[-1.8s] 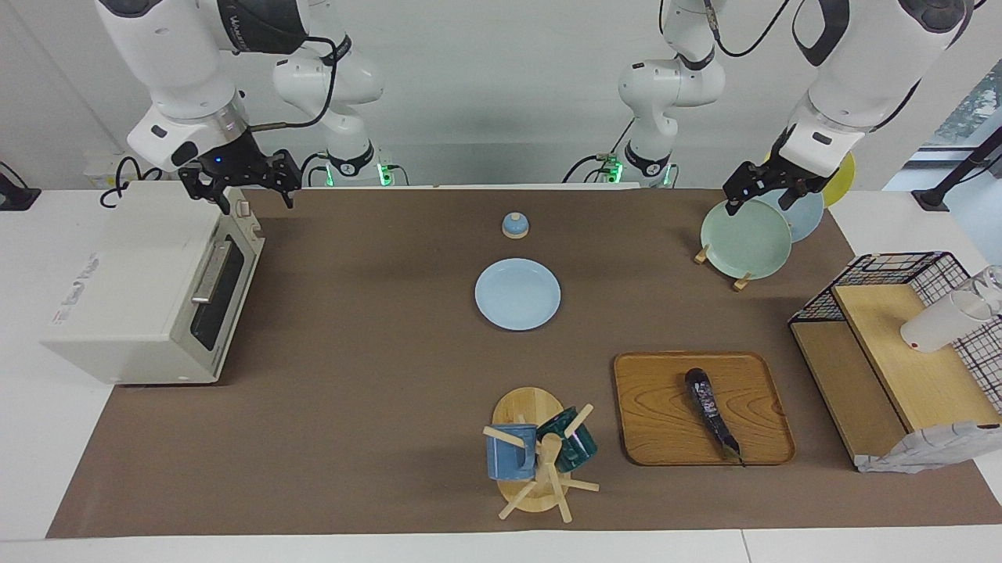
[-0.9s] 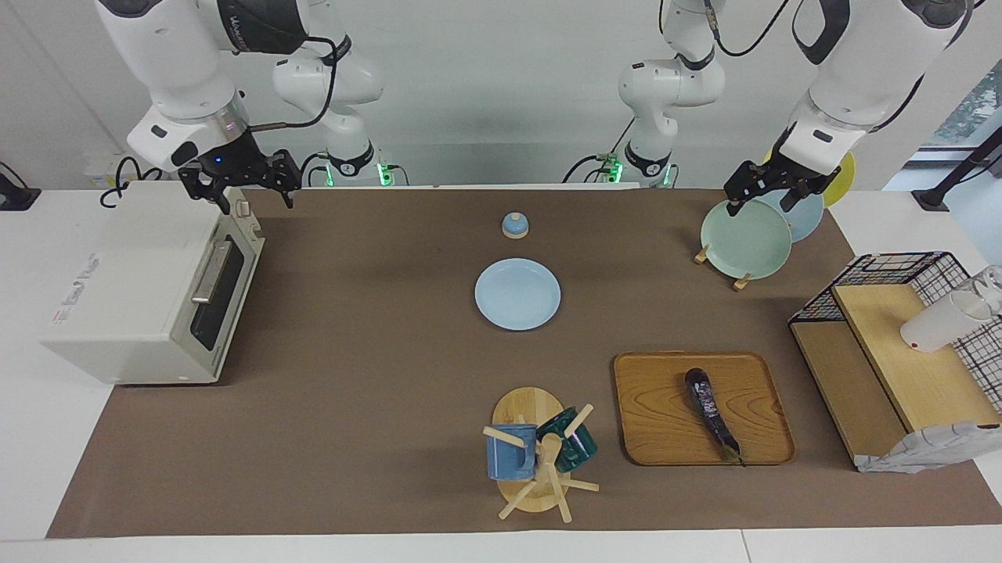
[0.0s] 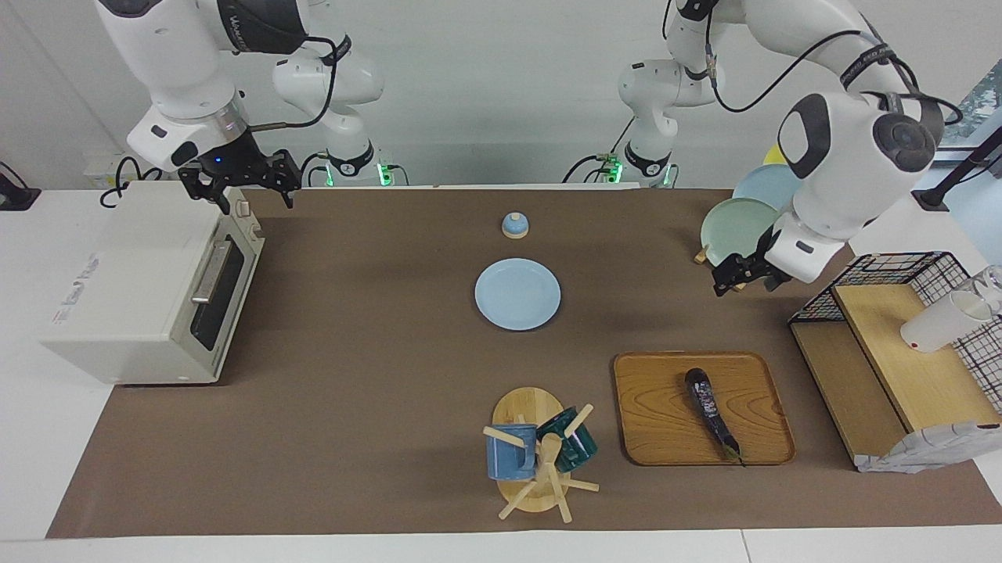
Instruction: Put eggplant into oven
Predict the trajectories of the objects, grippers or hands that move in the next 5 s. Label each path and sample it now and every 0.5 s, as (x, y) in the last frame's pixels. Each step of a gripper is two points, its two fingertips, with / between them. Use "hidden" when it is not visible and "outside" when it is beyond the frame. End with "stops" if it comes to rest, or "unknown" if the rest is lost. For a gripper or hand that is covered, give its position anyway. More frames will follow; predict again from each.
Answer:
dark purple eggplant: (711, 411) (711, 411) (711, 411) (711, 411) (711, 411) (717, 413) (658, 356) (591, 315) (536, 304) (524, 297) (518, 294)
oven door with glass window: (221, 294) (221, 294) (221, 294) (221, 294) (221, 294) (221, 294) (221, 294) (221, 294) (228, 295) (247, 301) (268, 313)
robot's left gripper: (723, 288)/(769, 282) (696, 365)/(738, 360) (688, 388)/(730, 383) (675, 384)/(716, 379) (679, 386)/(711, 382) (694, 386)/(713, 384) (666, 326)/(686, 323) (557, 287)/(577, 286) (520, 283)/(539, 284) (505, 275)/(523, 277) (504, 274)/(542, 277)
robot's right gripper: (228, 210)/(287, 205) (228, 210)/(287, 205) (228, 210)/(287, 205) (228, 210)/(287, 205) (210, 221)/(264, 218) (221, 251)/(229, 251) (212, 266)/(213, 266) (217, 272)/(217, 272) (245, 278)/(245, 278) (292, 302)/(293, 302) (313, 323)/(313, 324)

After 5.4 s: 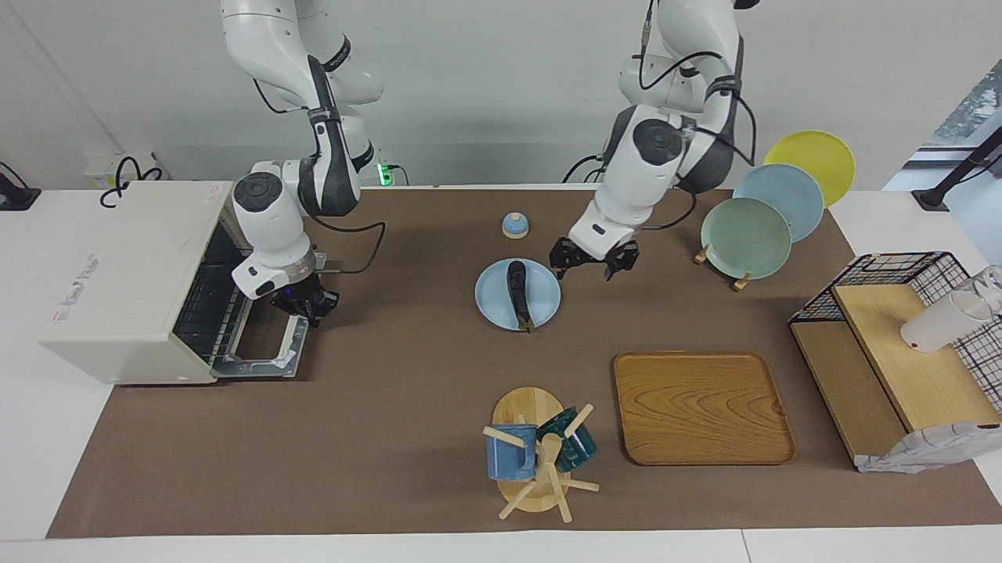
dark purple eggplant: (518, 294) (518, 294) (518, 294) (518, 294) (518, 294) (516, 293) (504, 294) (422, 301) (303, 306) (227, 305) (212, 299)
light blue plate: (518, 294) (518, 294) (518, 294) (518, 294) (518, 294) (516, 294) (506, 295) (428, 303) (310, 310) (233, 310) (220, 297)
robot's left gripper: (563, 278)/(606, 279) (682, 285)/(728, 283) (719, 241)/(768, 238) (713, 220)/(763, 218) (714, 220)/(764, 218) (719, 218)/(769, 215) (726, 216)/(776, 213) stops
robot's right gripper: (315, 325)/(315, 325) (346, 325)/(347, 325) (470, 274)/(486, 275) (565, 275)/(583, 276) (553, 296)/(573, 296) (548, 297)/(564, 296) (543, 293)/(544, 293) (471, 302)/(472, 302) (341, 302)/(342, 302) (277, 303)/(278, 303) (268, 295)/(269, 295)

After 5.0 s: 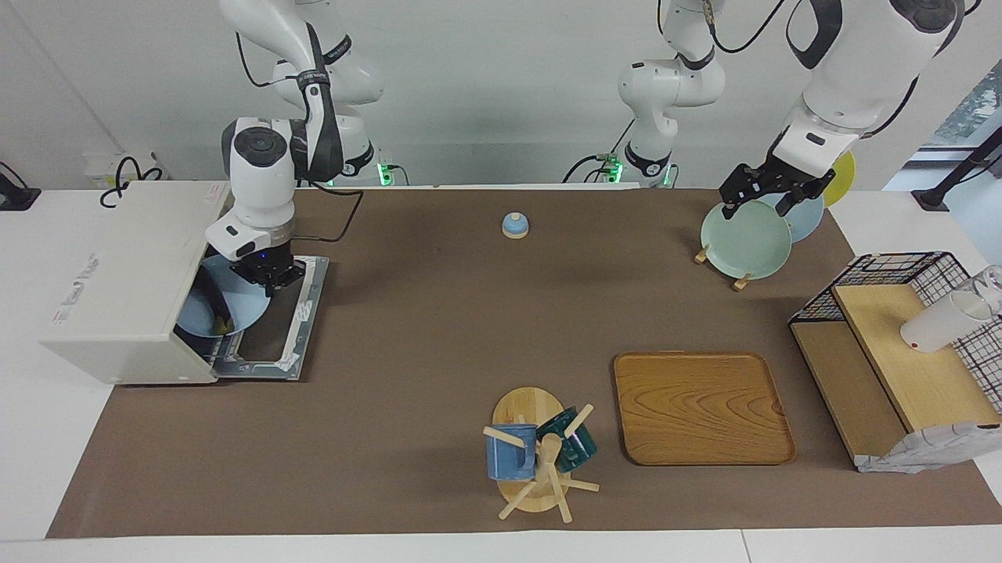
dark purple eggplant: (213, 299) (204, 297) (211, 297) (211, 297) (211, 297) (211, 297) (209, 297) (195, 296) (182, 296) hidden hidden
light blue plate: (221, 297) (210, 294) (221, 292) (221, 292) (221, 292) (221, 292) (218, 292) (203, 291) (185, 291) stops
oven door with glass window: (272, 317) (272, 317) (272, 317) (272, 317) (272, 317) (272, 317) (271, 316) (252, 305) (226, 294) stops
robot's right gripper: (269, 296)/(270, 296) (257, 293)/(258, 293) (269, 291)/(279, 291) (321, 300)/(321, 300) (338, 323)/(338, 323) (322, 322)/(323, 322) (318, 320)/(319, 320) (287, 297)/(287, 297) (225, 275)/(225, 275) (225, 238)/(240, 237) (224, 227)/(282, 221)

